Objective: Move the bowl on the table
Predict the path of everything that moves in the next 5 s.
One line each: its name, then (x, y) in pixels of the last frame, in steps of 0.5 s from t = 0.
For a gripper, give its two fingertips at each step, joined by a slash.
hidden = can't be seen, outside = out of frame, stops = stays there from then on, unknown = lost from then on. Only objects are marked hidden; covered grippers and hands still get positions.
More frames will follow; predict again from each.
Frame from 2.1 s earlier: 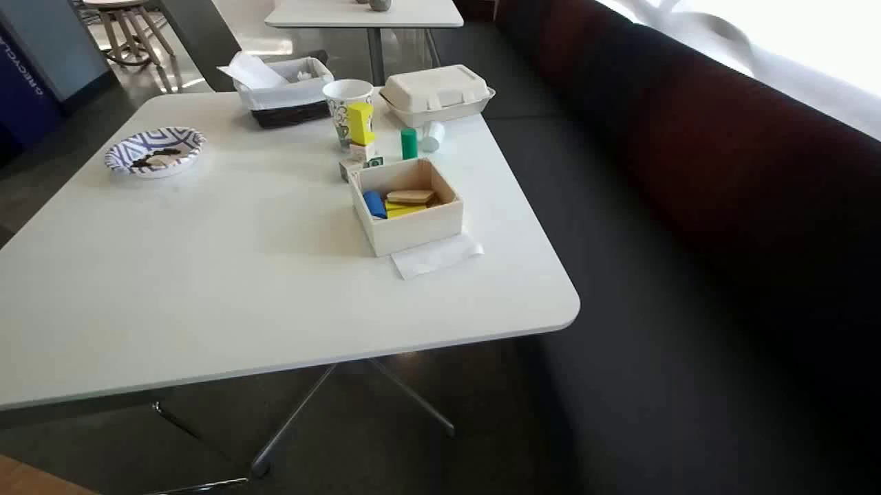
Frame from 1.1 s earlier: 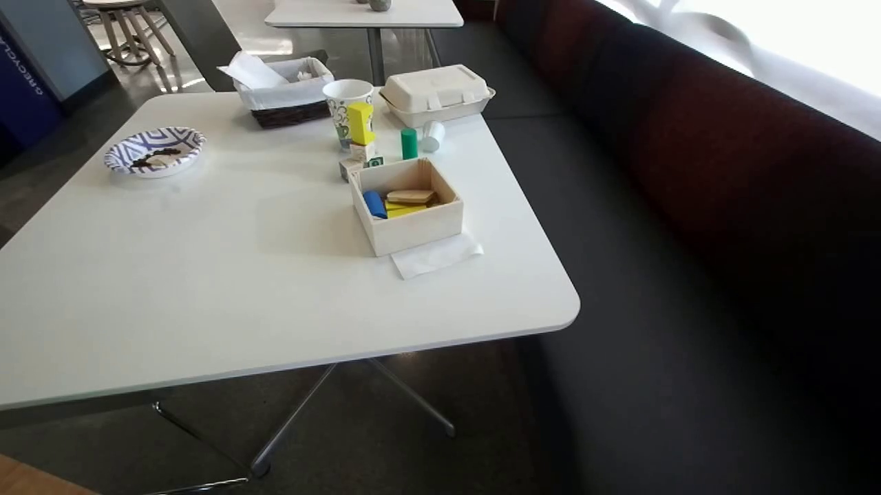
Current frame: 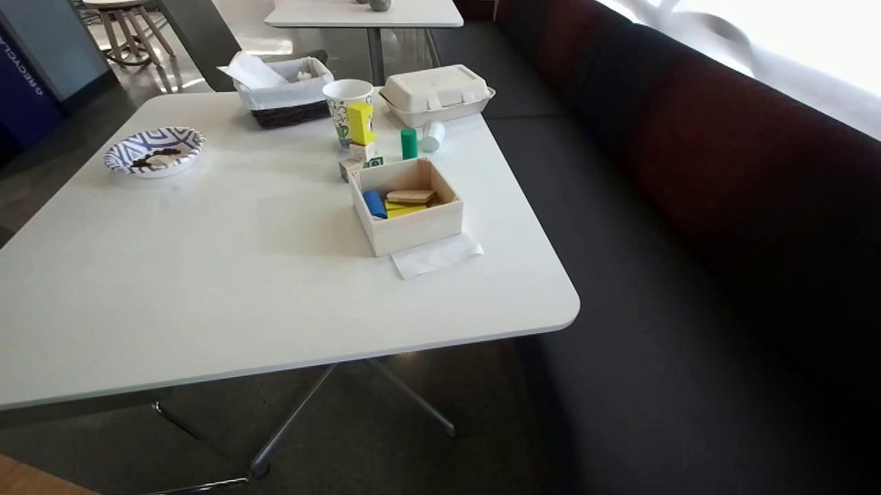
gripper: outside outside (204, 16)/outside (205, 14)/outside (229, 39)/(217, 19) (259, 62)/(248, 43) (275, 82)/(266, 64) (282, 97)/(276, 85) (285, 101)/(279, 91) (286, 105)/(282, 97) (285, 103)/(284, 100)

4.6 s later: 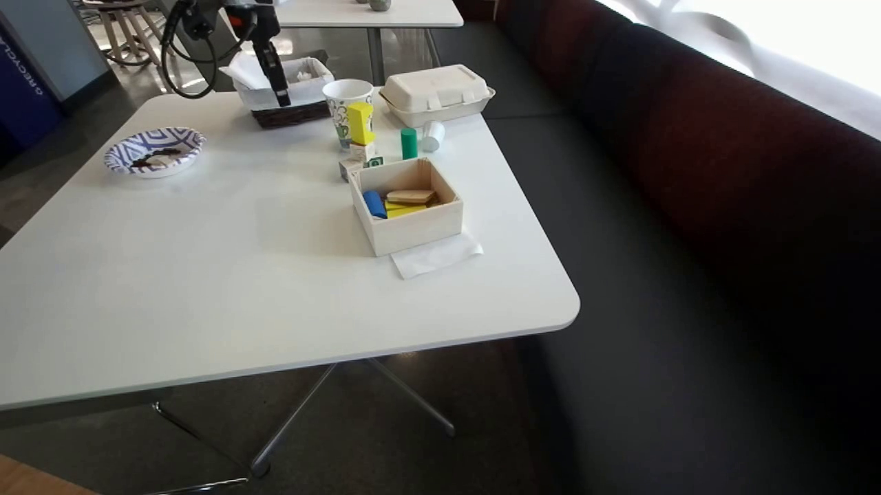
wicker basket with white liner: (284, 92) (284, 88) (259, 68) (230, 51) (201, 55) (203, 68) (205, 84) (213, 112) (239, 138) (248, 161) (249, 161)
gripper: (286, 106)/(282, 99) (285, 102)/(283, 99) (267, 77)/(265, 74) (237, 56)/(234, 53) (227, 63)/(220, 61) (231, 69)/(224, 66) (248, 81)/(239, 80) (266, 102)/(257, 102) (290, 132)/(281, 132) (298, 157)/(290, 157) (307, 149)/(277, 150)

